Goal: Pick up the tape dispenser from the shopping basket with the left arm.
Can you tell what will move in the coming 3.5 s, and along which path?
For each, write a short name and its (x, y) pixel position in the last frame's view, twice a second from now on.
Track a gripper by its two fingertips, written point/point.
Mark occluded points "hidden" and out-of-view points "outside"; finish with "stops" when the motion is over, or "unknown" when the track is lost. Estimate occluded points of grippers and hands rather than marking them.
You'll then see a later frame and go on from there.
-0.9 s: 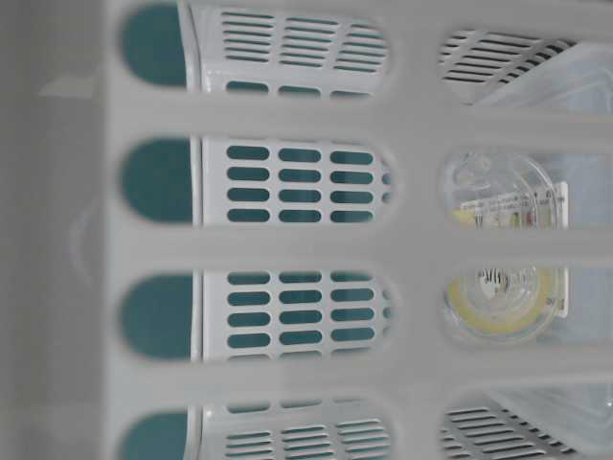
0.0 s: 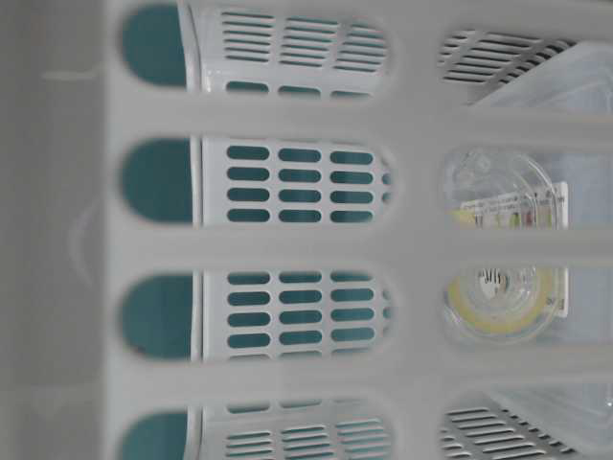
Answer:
clear tape dispenser with yellow tape: (500, 246) (500, 246) (500, 246) (308, 229) (209, 220) hidden hidden hidden
black robot gripper: (142, 364)/(136, 355) (275, 315)/(268, 302) (487, 311)/(451, 295) (313, 268)/(294, 248) (222, 245)/(213, 224) outside outside outside

